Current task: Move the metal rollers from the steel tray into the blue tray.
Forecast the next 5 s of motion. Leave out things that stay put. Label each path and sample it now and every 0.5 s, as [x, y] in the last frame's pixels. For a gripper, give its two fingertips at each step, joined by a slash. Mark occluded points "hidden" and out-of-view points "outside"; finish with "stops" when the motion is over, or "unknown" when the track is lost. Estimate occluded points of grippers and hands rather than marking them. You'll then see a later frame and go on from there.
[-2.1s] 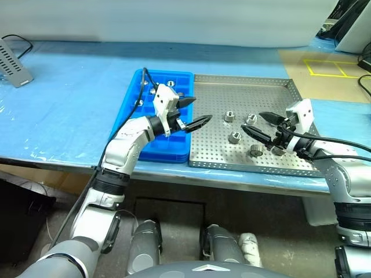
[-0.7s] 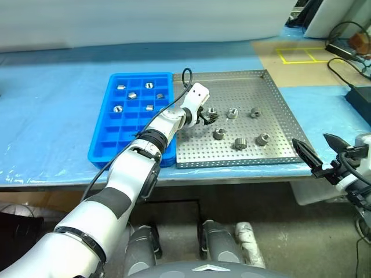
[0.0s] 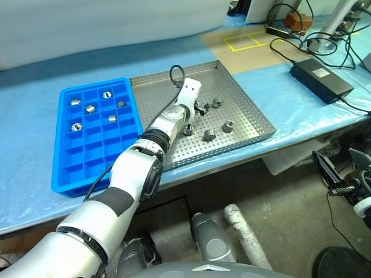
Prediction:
metal roller: hidden hidden hidden hidden [166, 68] [131, 95] [134, 110] [141, 120] [127, 128] [100, 141] [79, 153]
metal roller: [188, 130] [186, 129] [186, 130] [189, 129] [201, 130] [237, 137] [253, 141] [246, 140] [232, 136] [207, 131] [191, 129]
metal roller: [197, 107] [194, 107] [194, 107] [197, 107] [201, 107] hidden hidden [265, 122] hidden [223, 109] hidden
metal roller: [210, 135] [208, 134] [208, 134] [211, 134] [223, 136] [260, 148] [275, 156] [269, 153] [255, 147] [229, 137] [212, 133]
metal roller: [228, 126] [225, 125] [225, 125] [228, 125] [241, 129] [277, 144] hidden hidden hidden [250, 130] [231, 125]
metal roller: [217, 103] [214, 101] [214, 102] [217, 102] [221, 103] hidden hidden [289, 124] [272, 117] [240, 106] [219, 101]
left gripper: [191, 100]/[209, 105] [175, 101]/[194, 102] [169, 109]/[184, 113] [171, 88]/[183, 91] [162, 67]/[175, 69] [127, 97]/[139, 97] [131, 110]/[142, 110] [137, 117]/[149, 116] [170, 107]/[186, 116] [215, 111]/[226, 125] [201, 112]/[213, 125]
right gripper: [349, 149]/[314, 151] [351, 144]/[315, 147] [350, 140]/[315, 145] [313, 122]/[283, 130] [254, 101]/[233, 114] [221, 100]/[205, 119] [211, 103]/[197, 121] [216, 106]/[202, 123] [259, 116]/[237, 128] [308, 139]/[278, 145] [313, 141]/[282, 148]

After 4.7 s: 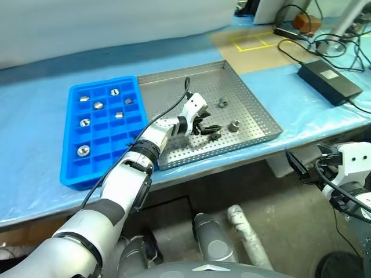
metal roller: [83, 151] [76, 155] [74, 157] [81, 152] hidden hidden hidden [122, 130] [99, 142] [69, 160] [63, 165]
metal roller: [195, 130] [188, 129] [184, 127] [172, 103] [140, 102] [143, 104] [147, 107] hidden [109, 126] [87, 137] [81, 140]
metal roller: hidden [193, 106] [193, 106] [200, 107] [241, 116] [264, 120] hidden [242, 113] hidden hidden hidden
metal roller: [216, 134] [209, 133] [207, 132] [213, 133] [250, 144] hidden hidden [250, 143] [230, 137] [204, 132] [199, 131]
metal roller: [235, 126] [228, 124] [225, 123] [231, 125] hidden hidden hidden [274, 140] [251, 131] [222, 122] [217, 121]
metal roller: [223, 102] [216, 101] [213, 101] [221, 102] hidden [288, 122] [283, 120] [272, 115] [241, 105] [210, 99] [204, 98]
left gripper: [210, 114]/[222, 127] [195, 111]/[208, 123] [184, 117]/[195, 127] [170, 99]/[181, 106] [136, 101]/[148, 104] [140, 102]/[152, 105] [144, 105]/[155, 109] [178, 92]/[193, 100] [201, 90]/[219, 99] [192, 93]/[210, 100] [177, 97]/[198, 106]
right gripper: [317, 145]/[286, 151] [310, 139]/[280, 146] [306, 133]/[277, 141] [271, 118]/[247, 127] [227, 105]/[209, 117] [222, 111]/[206, 123] [230, 113]/[212, 125] [270, 120]/[246, 129] [313, 136]/[281, 140] [329, 142]/[295, 145] [331, 140]/[296, 144]

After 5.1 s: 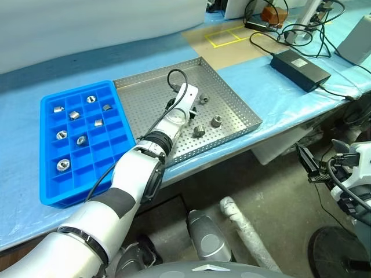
metal roller: [63, 165] [54, 173] [45, 184] [37, 191] [33, 197] [35, 198] [37, 195] hidden [150, 124] [158, 121] [147, 121]
metal roller: [81, 140] [72, 147] [61, 155] [53, 161] [48, 166] [49, 168] [53, 164] hidden [169, 112] [178, 110] [167, 109]
metal roller: hidden hidden hidden hidden hidden hidden [163, 82] [143, 81] [133, 101] [147, 121] [155, 136]
metal roller: [199, 131] [192, 130] [184, 131] [177, 132] [173, 133] [172, 133] [177, 132] hidden hidden hidden hidden
metal roller: [217, 121] [209, 119] [200, 119] [193, 119] [189, 119] [187, 120] [192, 120] hidden [304, 158] [313, 164] [303, 159]
metal roller: [204, 98] [195, 98] [185, 98] [178, 99] [173, 100] [171, 101] [176, 100] [216, 102] [299, 128] [310, 134] [299, 129]
left gripper: [174, 98]/[195, 108] [174, 98]/[196, 100] [159, 98]/[184, 101] [154, 103]/[179, 101] [148, 105]/[172, 104] [145, 108]/[162, 108] [154, 87]/[165, 88] [138, 80]/[148, 82] [129, 101]/[139, 106] [141, 118]/[151, 125] [147, 125]/[160, 138]
right gripper: [332, 140]/[296, 143] [339, 147]/[301, 148] [351, 156]/[311, 157] [359, 167]/[318, 166] [360, 168]/[318, 166] [360, 162]/[318, 162] [313, 140]/[281, 144] [236, 118]/[217, 128] [193, 108]/[180, 123] [189, 107]/[177, 123] [195, 108]/[183, 125]

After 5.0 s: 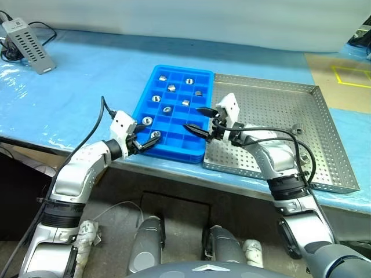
metal roller: [167, 109] hidden hidden hidden [156, 111] [161, 110] [168, 110] [173, 109] hidden [148, 112] [149, 113]
metal roller: [155, 136] [149, 141] [144, 142] [145, 141] [148, 140] [153, 139] [158, 137] [163, 136] [156, 139] hidden hidden
metal roller: hidden [264, 152] [258, 149] [249, 147] [237, 145] [218, 135] [198, 123] [181, 119] [176, 124] hidden hidden
metal roller: [303, 159] hidden [278, 148] [282, 148] hidden hidden hidden [307, 160] [294, 155] [280, 147] [278, 146]
metal roller: [299, 129] hidden [275, 118] hidden hidden hidden hidden [303, 131] hidden [274, 116] [275, 118]
left gripper: [147, 125]/[160, 138] [178, 107]/[190, 123] [184, 108]/[195, 123] [174, 104]/[185, 119] [169, 103]/[182, 118] [152, 105]/[166, 120] [130, 108]/[147, 121] [113, 110]/[132, 122] [165, 110]/[179, 125] [190, 111]/[201, 128] [189, 113]/[200, 129]
right gripper: [195, 108]/[183, 125] [250, 112]/[230, 123] [263, 135]/[245, 144] [249, 125]/[241, 130] [245, 128]/[237, 139] [227, 125]/[219, 136] [204, 118]/[197, 128] [185, 114]/[179, 125] [228, 106]/[215, 118] [270, 120]/[254, 128] [280, 137]/[270, 142]

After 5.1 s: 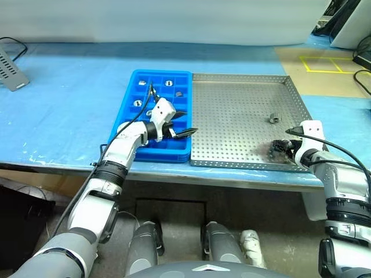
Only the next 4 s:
metal roller: hidden [143, 122] [145, 121] [140, 122] [133, 124] [134, 124] [136, 123] [141, 122] [146, 121]
metal roller: [150, 113] [161, 111] hidden hidden hidden [153, 112] hidden hidden [166, 109]
metal roller: [278, 147] [216, 114] [195, 114] [190, 114] [182, 114] [184, 114] [185, 114] [191, 114] [197, 114]
metal roller: [275, 118] hidden [293, 126] [287, 123] [278, 119] [279, 119] [281, 120] [248, 98] [216, 76]
left gripper: [188, 113]/[198, 129] [154, 114]/[168, 129] [152, 115]/[166, 130] [169, 113]/[182, 128] [184, 113]/[196, 129] [187, 116]/[199, 132] [184, 116]/[196, 133] [167, 114]/[180, 130] [149, 112]/[165, 127]
right gripper: [281, 141]/[272, 145] [214, 110]/[207, 116] [217, 105]/[207, 112] [252, 98]/[239, 102] [284, 94]/[267, 95] [290, 106]/[272, 107] [293, 108]/[279, 108] [256, 88]/[246, 89] [219, 68]/[213, 69]

